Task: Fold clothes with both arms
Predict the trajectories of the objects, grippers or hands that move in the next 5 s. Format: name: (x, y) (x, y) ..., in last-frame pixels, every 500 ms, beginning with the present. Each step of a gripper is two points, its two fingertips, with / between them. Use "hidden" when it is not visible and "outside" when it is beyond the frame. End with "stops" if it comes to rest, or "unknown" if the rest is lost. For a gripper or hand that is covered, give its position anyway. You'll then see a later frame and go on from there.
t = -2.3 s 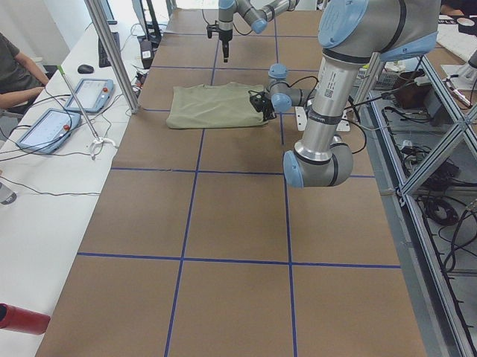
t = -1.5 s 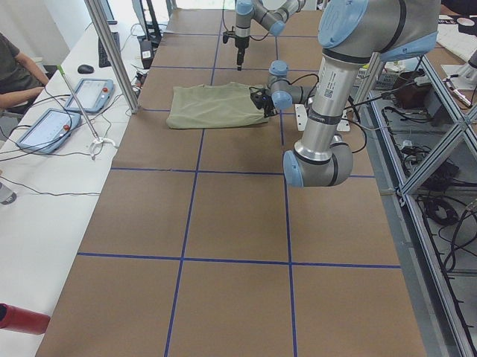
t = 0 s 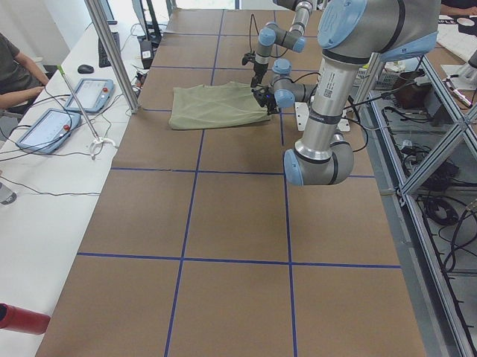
olive green shirt: (219, 106) (219, 106) (220, 106) (220, 106) (221, 106) (232, 105) (245, 103) (239, 105) (232, 106) (227, 107) (226, 108)
robot's left gripper: (269, 115)/(268, 114) (269, 113)/(269, 113) (269, 113)/(269, 112) (269, 113)/(269, 113) (269, 113)/(269, 112) (276, 108)/(276, 107) (294, 98)/(294, 98) (285, 96)/(284, 95) (255, 98)/(255, 98) (231, 100)/(231, 100) (220, 106)/(220, 106)
robot's right gripper: (254, 93)/(259, 85) (253, 94)/(259, 85) (253, 94)/(259, 85) (255, 93)/(257, 90) (257, 91)/(257, 90) (260, 85)/(261, 84) (275, 75)/(275, 74) (270, 74)/(271, 74) (242, 69)/(243, 69) (221, 76)/(222, 76) (216, 79)/(217, 79)

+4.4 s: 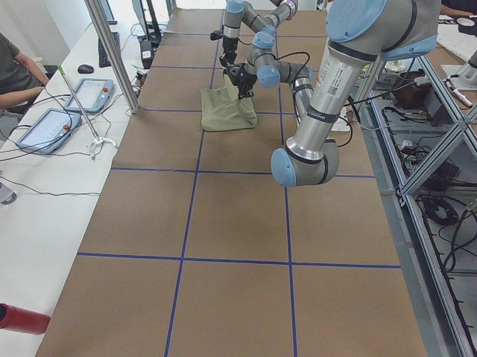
robot's left gripper: (236, 99)/(236, 99) (221, 105)/(221, 104) (209, 108)/(208, 106) (194, 118)/(188, 104) (191, 124)/(187, 109) (185, 135)/(183, 120) (183, 136)/(182, 120) (184, 134)/(182, 119) (186, 131)/(184, 115) stops
robot's right gripper: (224, 75)/(225, 75) (217, 79)/(218, 78) (210, 83)/(215, 81) (200, 80)/(210, 77) (207, 84)/(216, 80) (222, 98)/(230, 91) (228, 105)/(233, 95) (219, 105)/(223, 95) (201, 102)/(205, 92) stops

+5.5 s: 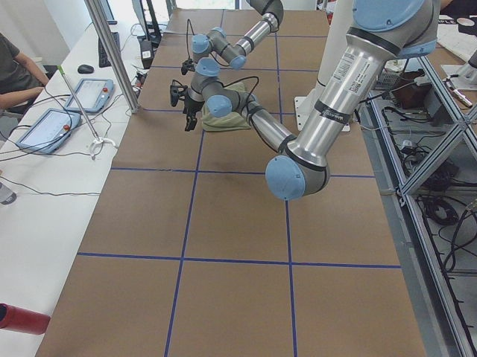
robot's left gripper: (187, 131)/(185, 115) (187, 130)/(185, 114) (188, 129)/(186, 113) (188, 128)/(186, 112) (186, 132)/(185, 116) (176, 162)/(181, 144) (160, 198)/(175, 180) (157, 233)/(179, 215) (164, 256)/(184, 236) (171, 274)/(189, 251) (187, 256)/(197, 231)
robot's right gripper: (203, 97)/(205, 93) (206, 92)/(206, 91) (200, 86)/(200, 85) (196, 87)/(200, 79) (192, 77)/(196, 68) (200, 51)/(202, 42) (218, 29)/(218, 21) (233, 11)/(232, 5) (238, 9)/(238, 4) (243, 8)/(244, 3) (245, 7)/(246, 2)

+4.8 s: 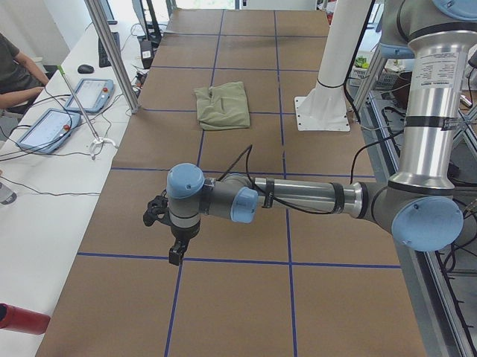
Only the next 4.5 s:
robot's left gripper: (179, 263)/(191, 238) (195, 259)/(205, 233) (196, 260)/(207, 235) (197, 259)/(208, 234) (199, 259)/(208, 233) (199, 259)/(208, 233) (199, 259)/(208, 233) stops

